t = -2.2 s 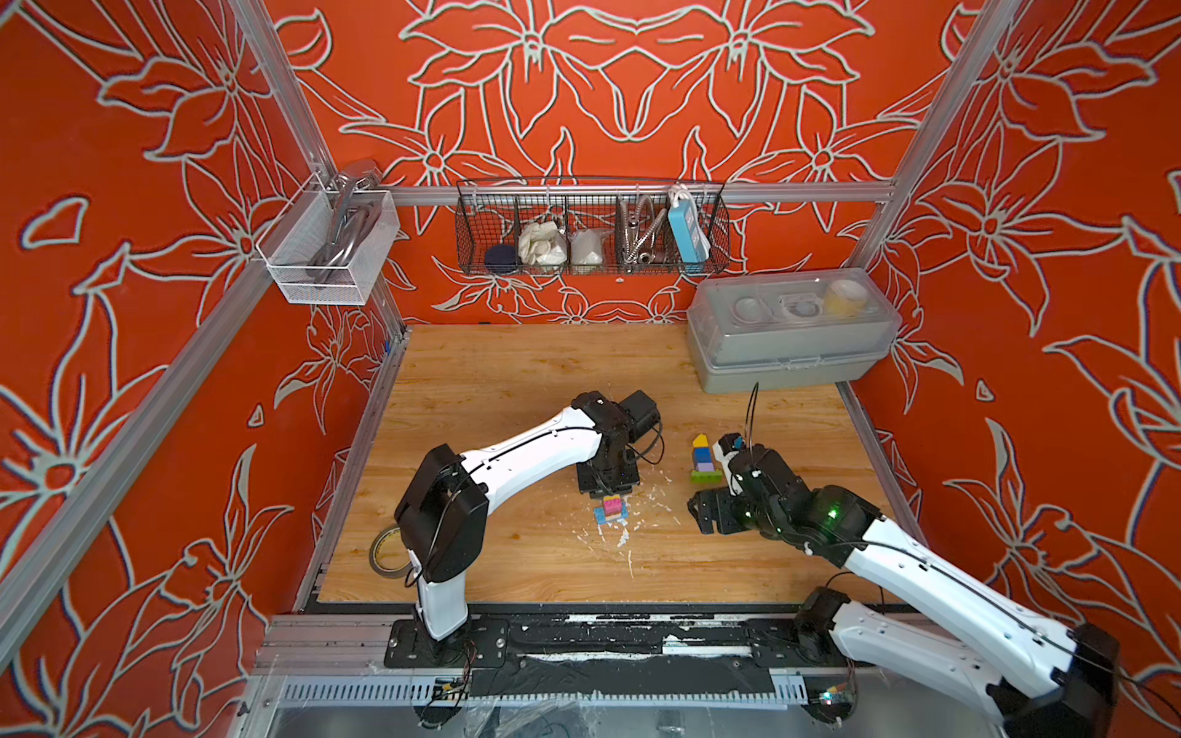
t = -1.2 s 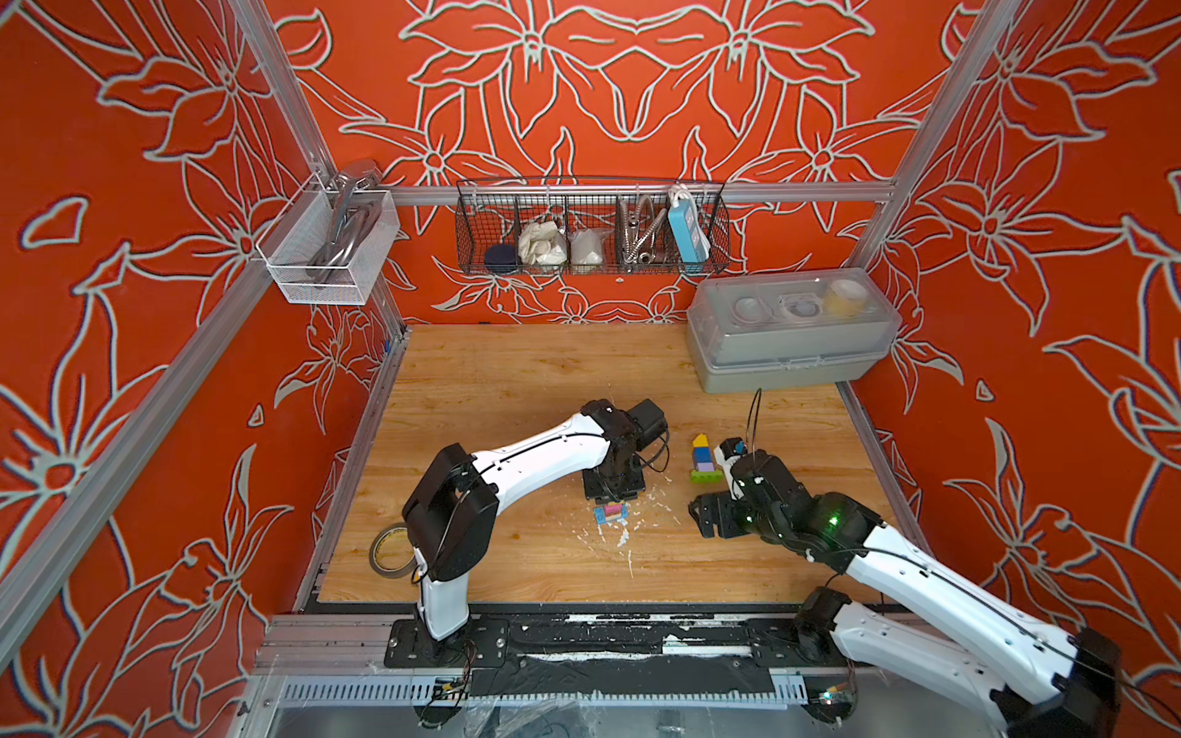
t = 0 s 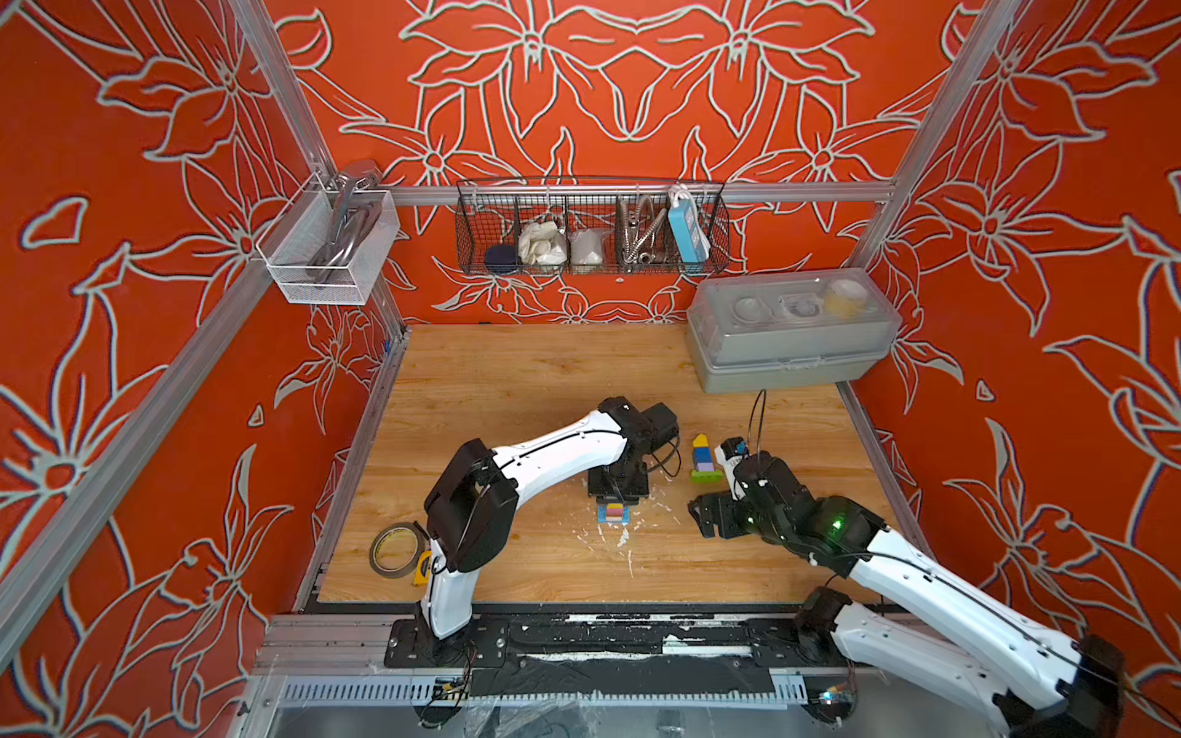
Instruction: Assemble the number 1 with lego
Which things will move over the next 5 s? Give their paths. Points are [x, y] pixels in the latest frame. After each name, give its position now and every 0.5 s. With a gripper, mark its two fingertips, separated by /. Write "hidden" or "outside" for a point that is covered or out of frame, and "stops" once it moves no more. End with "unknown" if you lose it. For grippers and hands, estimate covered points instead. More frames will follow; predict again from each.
lego tower with light blue base and pink brick: [614, 506] [614, 506] [614, 507] [614, 508] [614, 509] hidden hidden hidden hidden [563, 524] [567, 516]
robot's left gripper: [608, 504]/[624, 505] [609, 504]/[624, 506] [609, 505]/[624, 508] [607, 503]/[625, 507] [592, 497]/[643, 503] [585, 509]/[633, 508] [604, 501]/[635, 500] [603, 500]/[622, 500] [583, 495]/[600, 496] [553, 529]/[570, 531] [556, 516]/[572, 517]

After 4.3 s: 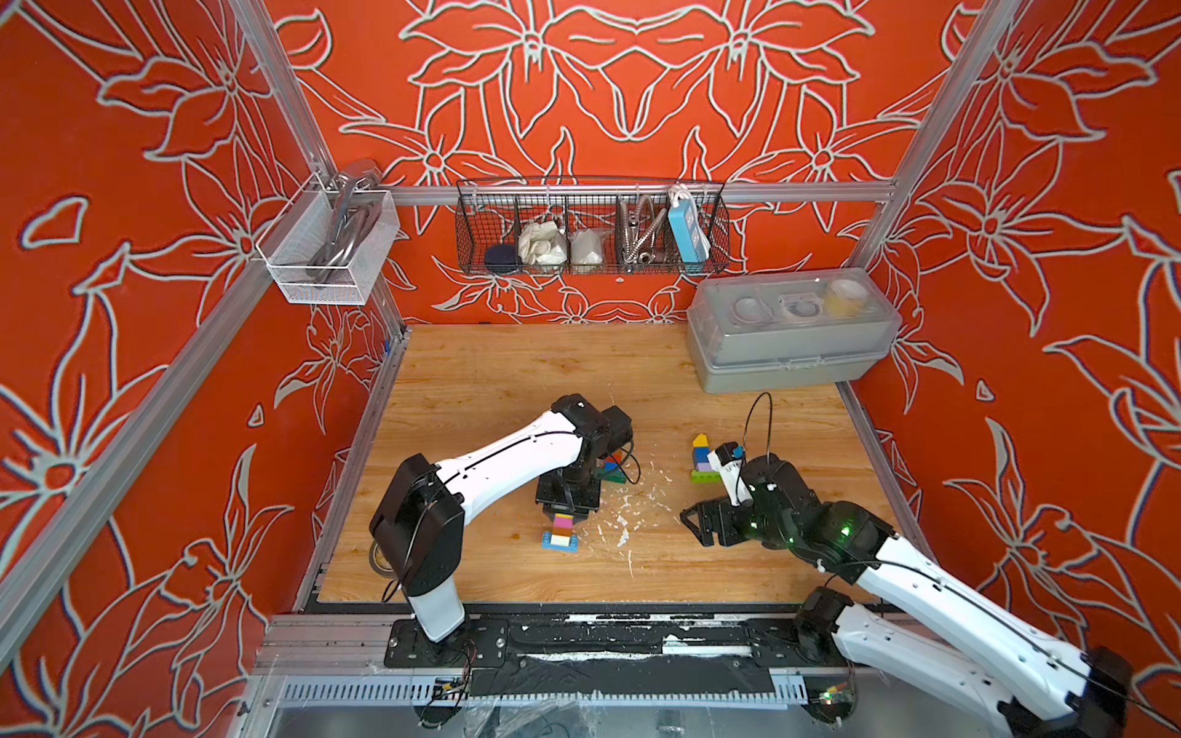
lego tower with light blue base and pink brick: [561, 528] [566, 519] [570, 511] [570, 504] [568, 498] [565, 491] [565, 491] [566, 489] [564, 478] [563, 461] [563, 461]
robot's left gripper: [556, 519]/[573, 522] [556, 521]/[573, 523] [563, 506]/[579, 507] [562, 501]/[578, 501] [557, 492]/[577, 493] [553, 477]/[579, 477] [544, 532]/[568, 527] [561, 538]/[570, 535] [561, 509]/[566, 507] [562, 493]/[566, 491] [486, 467]/[535, 453]
robot's right gripper: [681, 517]/[718, 507] [680, 520]/[713, 509] [680, 522]/[712, 510] [679, 523]/[711, 511] [679, 524]/[711, 512] [683, 526]/[716, 514] [687, 516]/[724, 508] [685, 516]/[723, 510] [683, 514]/[723, 509] [681, 513]/[721, 508] [708, 466]/[760, 466]

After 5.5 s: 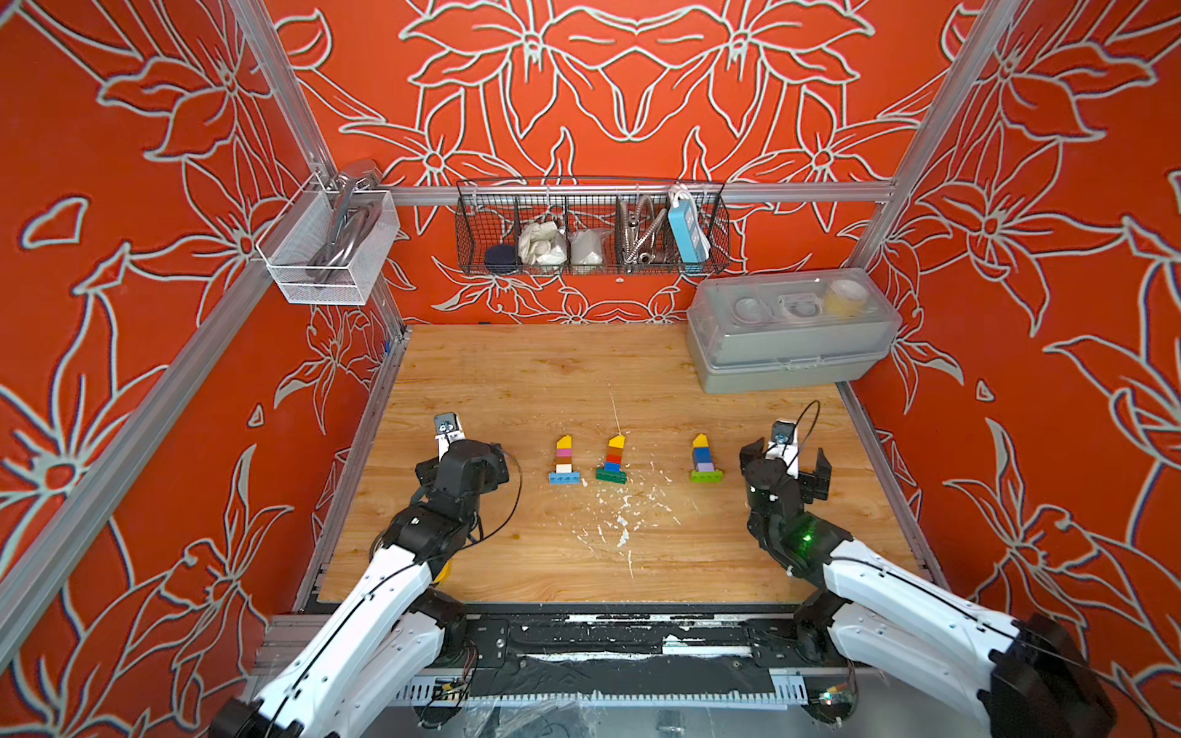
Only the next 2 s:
robot's right gripper: [763, 439]/[818, 449] [778, 439]/[829, 449] [767, 430]/[817, 435] [756, 427]/[804, 428] [753, 430]/[800, 429]

